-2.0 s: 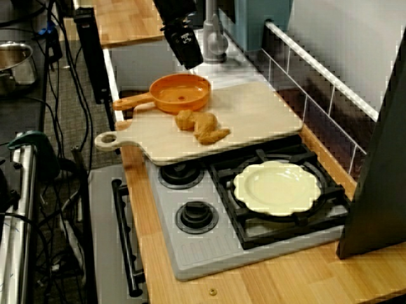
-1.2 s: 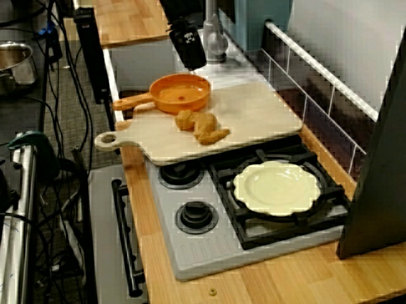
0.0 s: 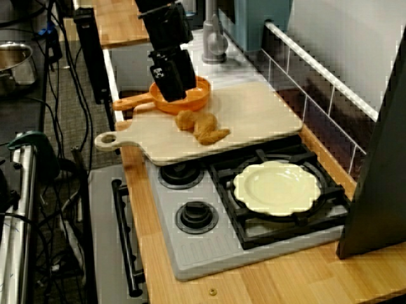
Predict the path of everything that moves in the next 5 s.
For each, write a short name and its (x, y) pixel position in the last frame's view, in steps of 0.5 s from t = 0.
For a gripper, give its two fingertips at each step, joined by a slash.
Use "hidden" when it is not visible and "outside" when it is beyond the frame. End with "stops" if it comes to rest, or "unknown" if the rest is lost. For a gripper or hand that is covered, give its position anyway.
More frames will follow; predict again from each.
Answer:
toy chicken wing: (202, 127) (202, 127) (202, 127) (202, 127) (202, 127) (202, 127) (202, 127) (202, 127) (203, 126) (209, 116) (216, 101)
black robot gripper: (176, 99)/(188, 87) (183, 111)/(193, 94) (189, 116)/(196, 95) (188, 119)/(195, 97) (187, 122)/(194, 100) (185, 125)/(193, 102) (183, 130)/(190, 107) (183, 131)/(190, 108) (187, 131)/(193, 111) (194, 119)/(199, 104) (200, 105)/(205, 91)

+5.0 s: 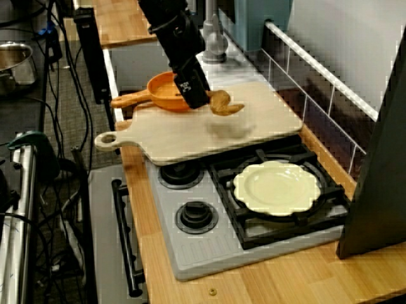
toy chicken wing: (216, 101) (229, 85) (235, 104) (241, 123) (238, 150) (249, 159) (264, 159) (263, 164) (256, 172) stops
black robot gripper: (200, 105)/(205, 91) (212, 89)/(217, 76) (217, 108)/(224, 94) (222, 127)/(231, 112) (220, 154)/(230, 137) (230, 162)/(241, 144) (246, 161)/(255, 144) (253, 157)/(261, 137) (251, 145)/(258, 122) (243, 118)/(249, 98) (227, 91)/(232, 73)

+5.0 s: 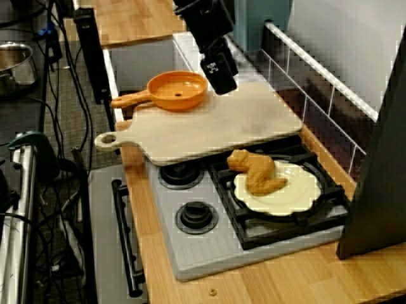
black robot gripper: (227, 91)/(232, 73) (207, 81)/(212, 66) (201, 71)/(204, 55) (196, 77)/(196, 60) (189, 85)/(186, 68) (179, 89)/(175, 73) (179, 89)/(174, 72) (182, 92)/(177, 76) (186, 101)/(181, 84) (189, 106)/(183, 89) (189, 113)/(183, 96)

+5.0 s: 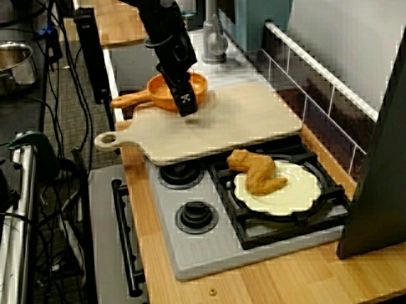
orange frying pan: (170, 91) (171, 92) (173, 85) (192, 80) (209, 85) (221, 94) (226, 106) (228, 109) stops
black robot gripper: (189, 113)/(183, 96) (188, 109)/(185, 99) (191, 98)/(188, 89) (209, 91)/(206, 82) (226, 96)/(222, 86) (238, 103)/(234, 94) (242, 114)/(239, 103) (244, 112)/(238, 94) (238, 109)/(237, 91) (234, 113)/(241, 99) (235, 123)/(244, 108)

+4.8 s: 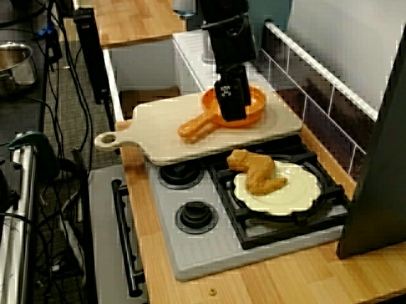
black robot gripper: (235, 118)/(244, 105) (234, 131)/(245, 113) (231, 140)/(243, 121) (233, 141)/(241, 119) (233, 144)/(240, 119) (231, 149)/(241, 124) (230, 155)/(244, 129) (232, 164)/(246, 139) (235, 173)/(250, 150) (237, 168)/(250, 148) (239, 163)/(250, 145)

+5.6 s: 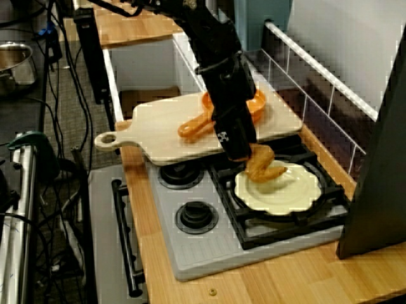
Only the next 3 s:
toy chicken wing: (256, 161) (250, 130) (242, 97) (232, 69) (225, 67) (223, 75) (229, 78)
black robot gripper: (240, 157)/(250, 142) (234, 124)/(242, 110) (226, 93)/(233, 80) (217, 67)/(222, 55) (211, 65)/(216, 53) (208, 73)/(214, 61) (214, 77)/(219, 65)

